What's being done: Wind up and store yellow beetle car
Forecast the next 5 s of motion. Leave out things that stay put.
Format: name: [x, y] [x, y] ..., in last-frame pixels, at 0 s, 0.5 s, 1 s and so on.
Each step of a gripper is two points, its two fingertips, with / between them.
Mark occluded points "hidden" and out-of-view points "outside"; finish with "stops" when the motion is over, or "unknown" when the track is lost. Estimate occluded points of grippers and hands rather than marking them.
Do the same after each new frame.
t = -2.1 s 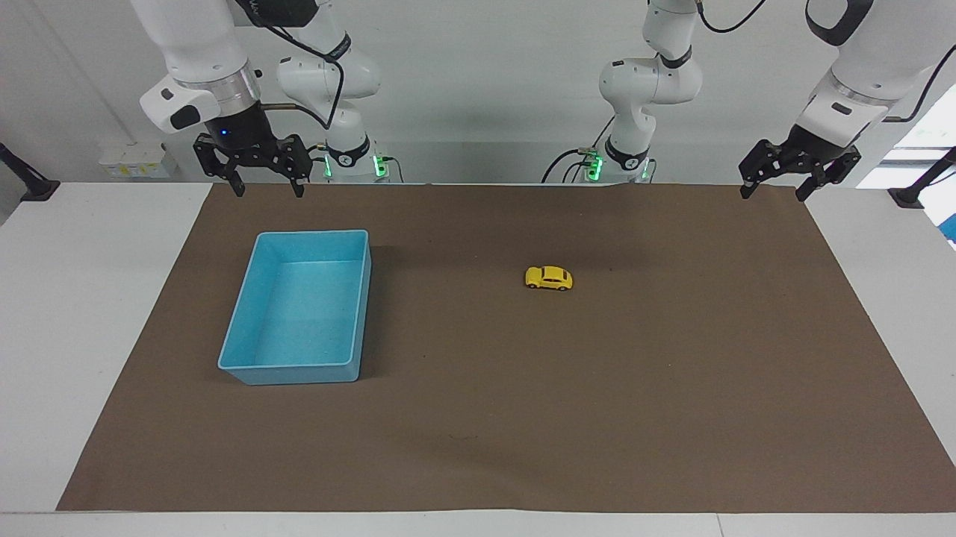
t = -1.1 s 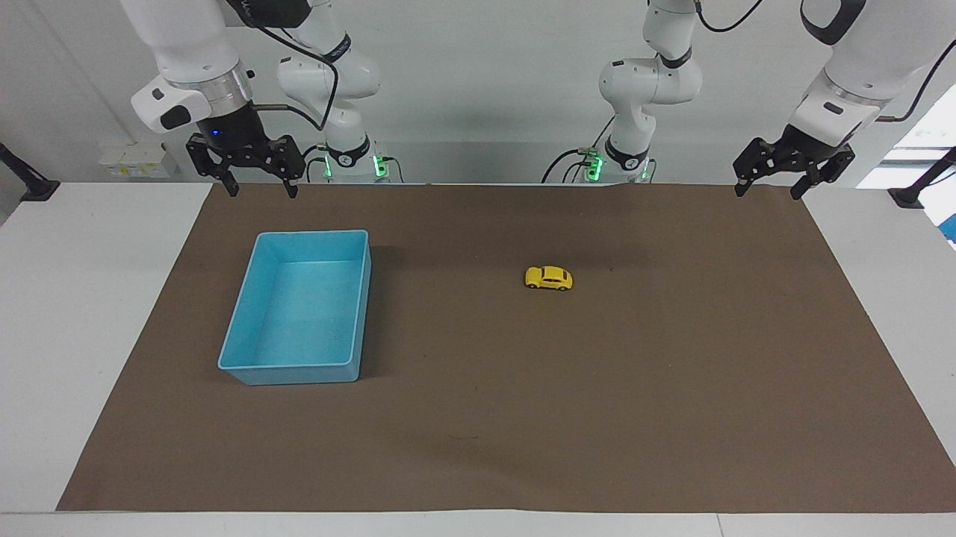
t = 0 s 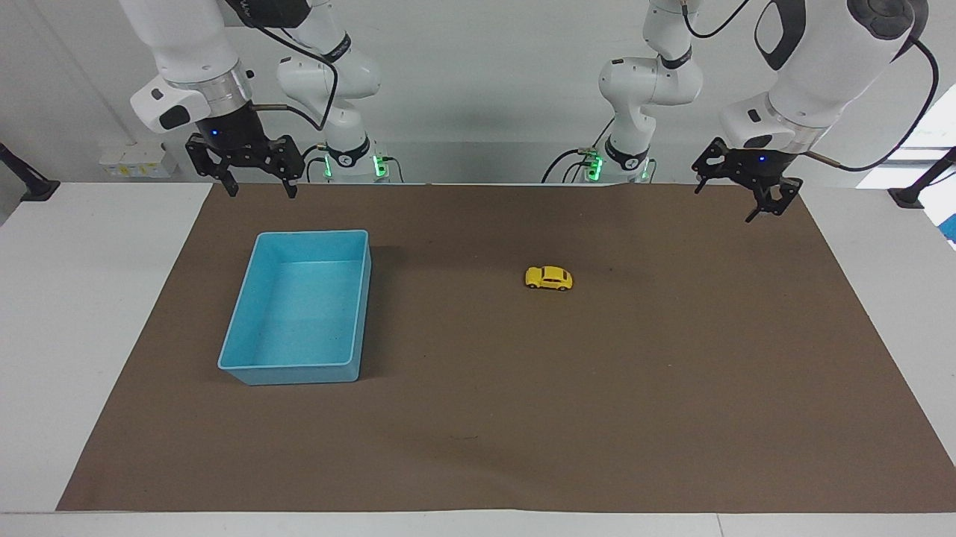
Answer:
yellow beetle toy car: [548, 277] [548, 277] [548, 277] [548, 277] [548, 277] [548, 277] [548, 277] [548, 277] [558, 279] [579, 283] [596, 286]
robot's left gripper: [700, 190]/[746, 216] [690, 205]/[718, 242] [642, 236]/[656, 273] [589, 260]/[593, 294] [559, 260]/[563, 292] [551, 259]/[555, 289] [545, 271]/[548, 286] [545, 272]/[549, 286] [559, 276]/[562, 290] [576, 278]/[579, 293] [602, 282]/[606, 297]

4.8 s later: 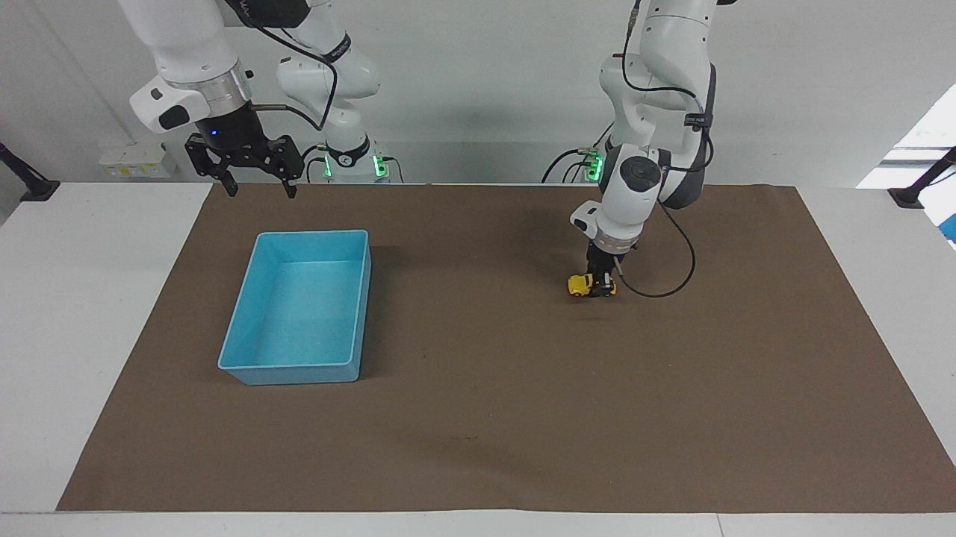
yellow beetle toy car: [592, 285] [603, 287] [620, 289] [473, 284] [396, 281] stops
robot's left gripper: [592, 280]/[595, 295] [617, 283]/[620, 298] [622, 276]/[628, 303] [628, 256]/[646, 290] [641, 253]/[682, 278] [701, 243]/[752, 252] [736, 201]/[790, 208] [737, 201]/[790, 201] [733, 195]/[784, 194] [740, 194]/[791, 192] [742, 194]/[793, 192]
robot's right gripper: [236, 192]/[290, 193] [236, 192]/[290, 193] [236, 192]/[290, 193] [236, 192]/[290, 193] [236, 192]/[290, 193] [236, 192]/[291, 193] [236, 187]/[291, 187] [257, 192]/[309, 171] [285, 202]/[318, 168] [336, 228]/[355, 193] [356, 264]/[369, 230]

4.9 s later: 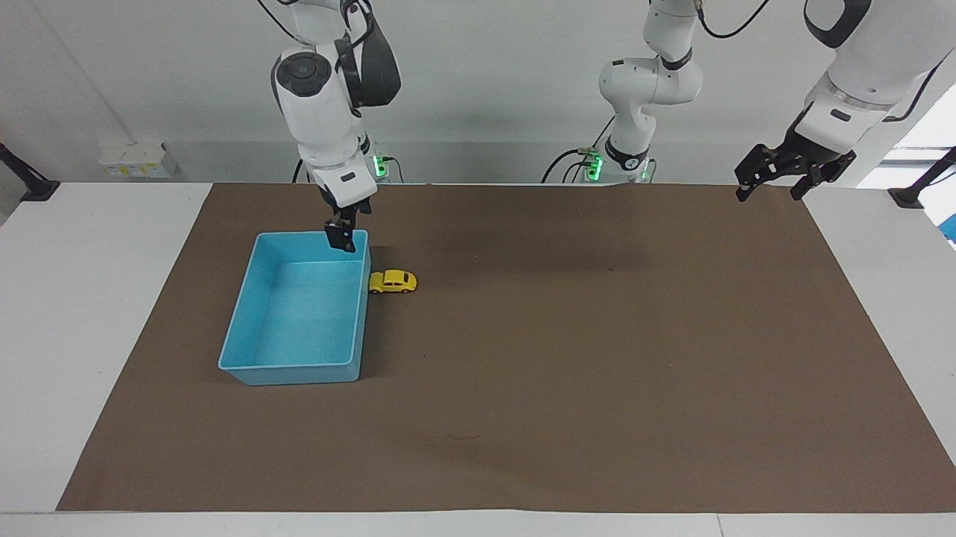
yellow beetle toy car: [393, 282] [393, 282] [393, 282] [393, 282] [393, 282] [403, 283] [411, 283] [394, 275] [320, 264] [292, 269] [301, 284]
robot's right gripper: [354, 261]/[367, 227] [370, 277]/[381, 244] [381, 295]/[390, 262] [389, 298]/[396, 266] [394, 290]/[399, 265] [401, 287]/[404, 272] [417, 293]/[421, 278] [406, 278]/[411, 262] [317, 267]/[324, 249] [291, 273]/[297, 255] [303, 289]/[309, 273]

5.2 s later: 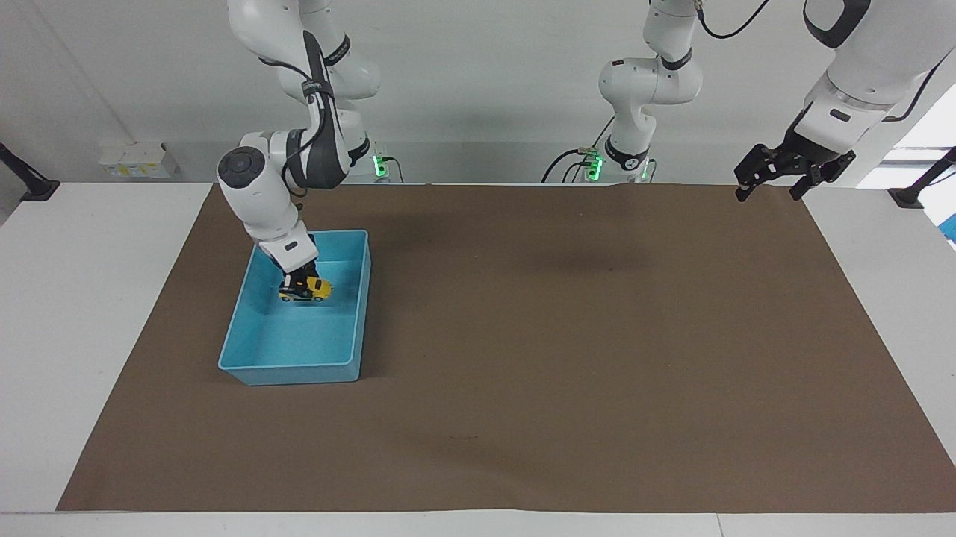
robot's right gripper: [308, 296]/[313, 280] [314, 310]/[317, 294] [313, 317]/[321, 283] [300, 300]/[312, 263] [281, 272]/[310, 238] [272, 240]/[319, 219] [274, 223]/[324, 216] [258, 212]/[308, 212] [242, 222]/[293, 223] [239, 212]/[291, 214] [238, 202]/[291, 204]

